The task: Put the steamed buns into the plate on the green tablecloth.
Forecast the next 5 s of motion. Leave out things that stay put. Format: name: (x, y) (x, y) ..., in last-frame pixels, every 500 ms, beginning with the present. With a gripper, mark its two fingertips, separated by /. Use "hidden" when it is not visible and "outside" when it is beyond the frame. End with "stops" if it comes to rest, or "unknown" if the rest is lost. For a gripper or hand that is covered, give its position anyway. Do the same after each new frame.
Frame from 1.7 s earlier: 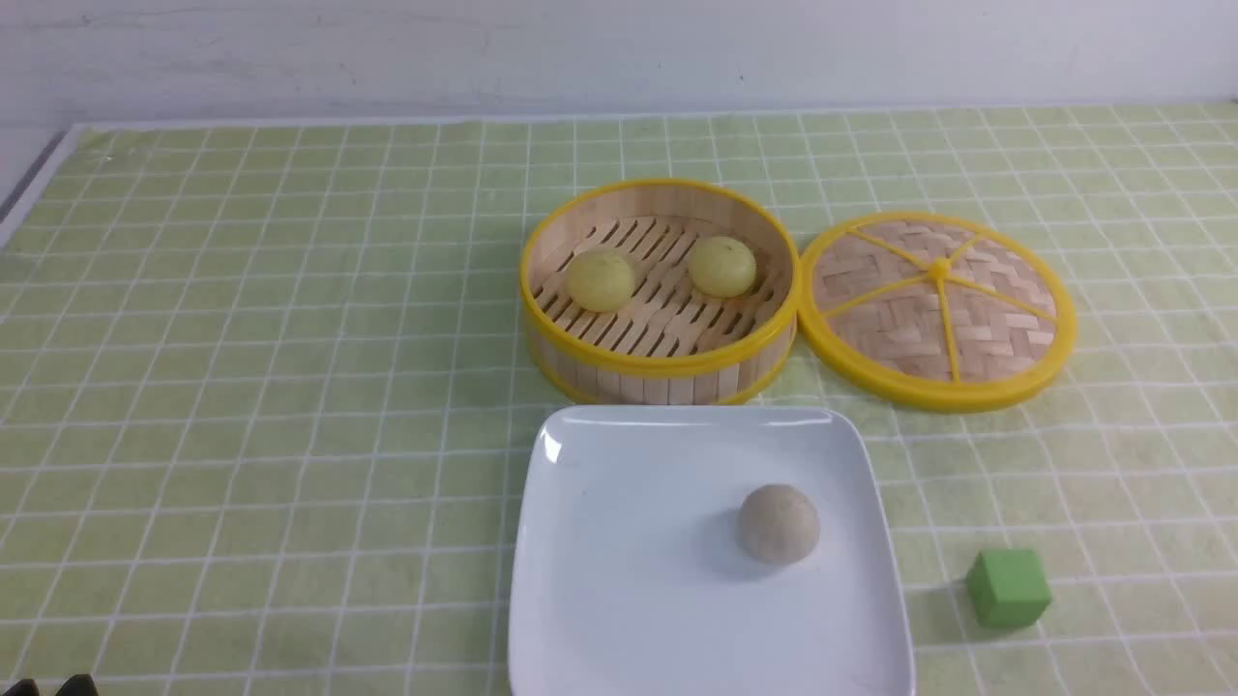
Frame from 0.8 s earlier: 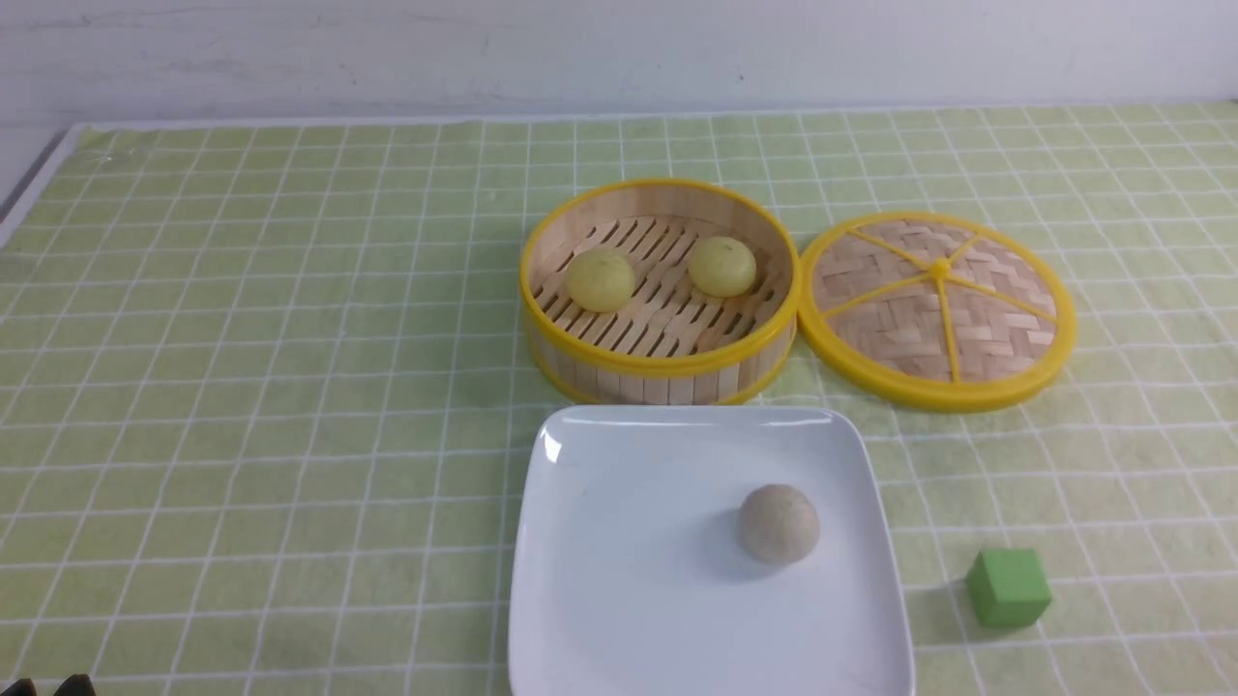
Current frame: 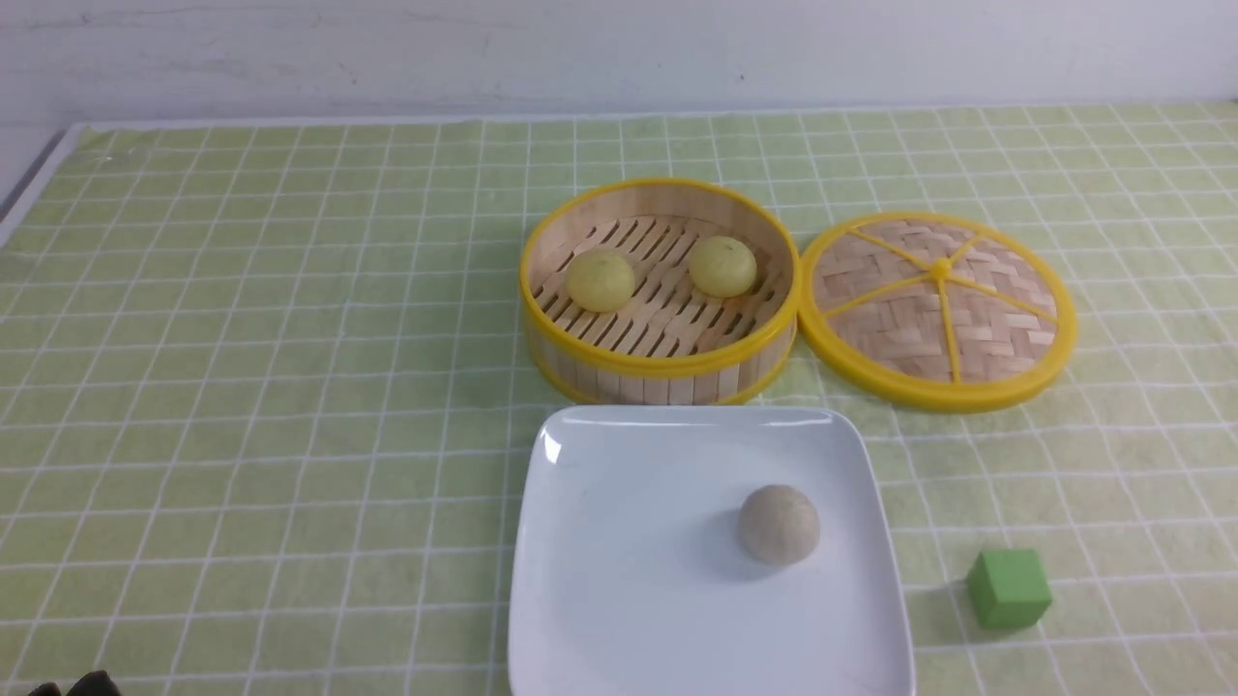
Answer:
yellow steamed bun: (722, 267) (722, 267) (722, 267) (722, 267) (725, 267) (754, 233) (772, 412) (787, 646) stops
robot's left gripper: outside (162, 673)/(151, 638) (184, 617)/(185, 617) (275, 603)/(278, 603) (265, 565)/(285, 561) (257, 542)/(285, 535) (246, 518)/(280, 511) (249, 497)/(295, 485) (393, 343)/(403, 340) (595, 255)/(649, 247) (600, 272)/(629, 276)
robot's right gripper: outside outside outside (831, 407)/(859, 401) (711, 249)/(751, 238) (736, 249)/(738, 248) (849, 493)/(855, 491) (771, 596)/(835, 555) (1149, 631)/(1149, 631) (1147, 650)/(1148, 649) (1137, 646)/(1138, 645)

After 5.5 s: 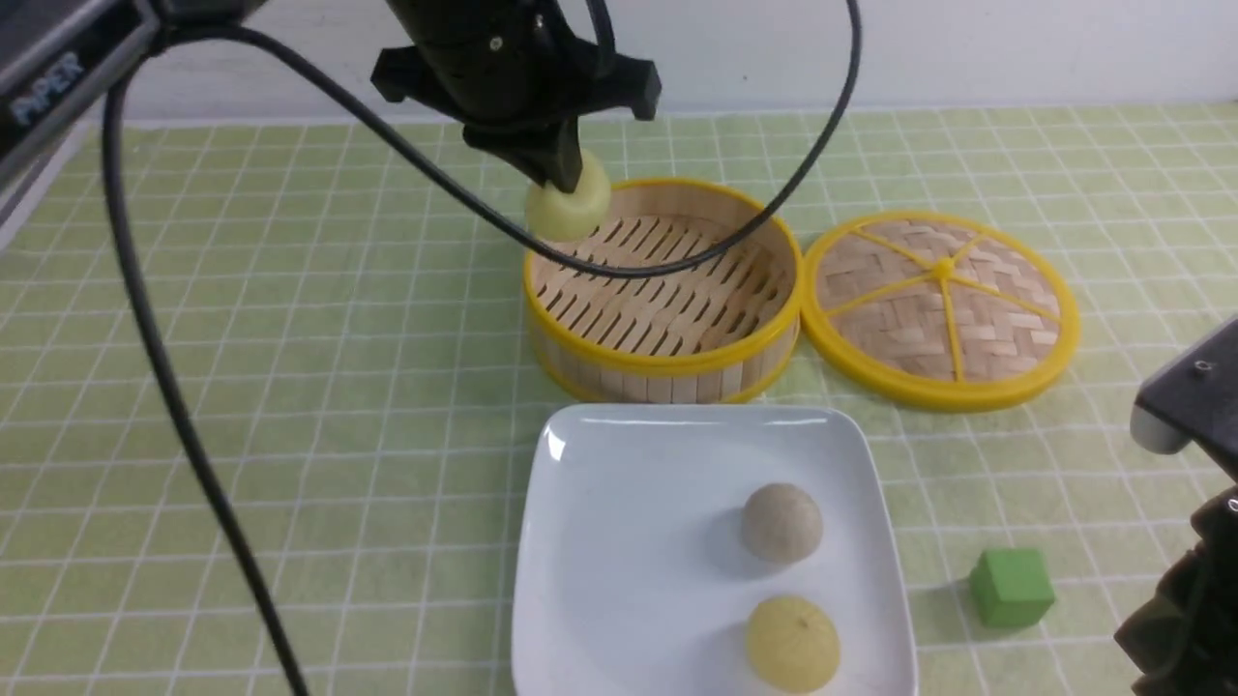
yellow steamed bun: (567, 197) (619, 526) (621, 539) stops
robot's left gripper: (565, 179)/(568, 180) (610, 506)/(630, 509) (593, 450)/(675, 457) (601, 457)/(661, 462) (623, 450)/(623, 450) (581, 401)/(581, 401) (414, 426)/(415, 427) (374, 462)/(378, 464) (288, 413)/(296, 416) (9, 619)/(22, 619) outside
robot's right gripper: (1135, 645)/(1137, 643) (1222, 621)/(1226, 617) outside outside outside outside outside stops

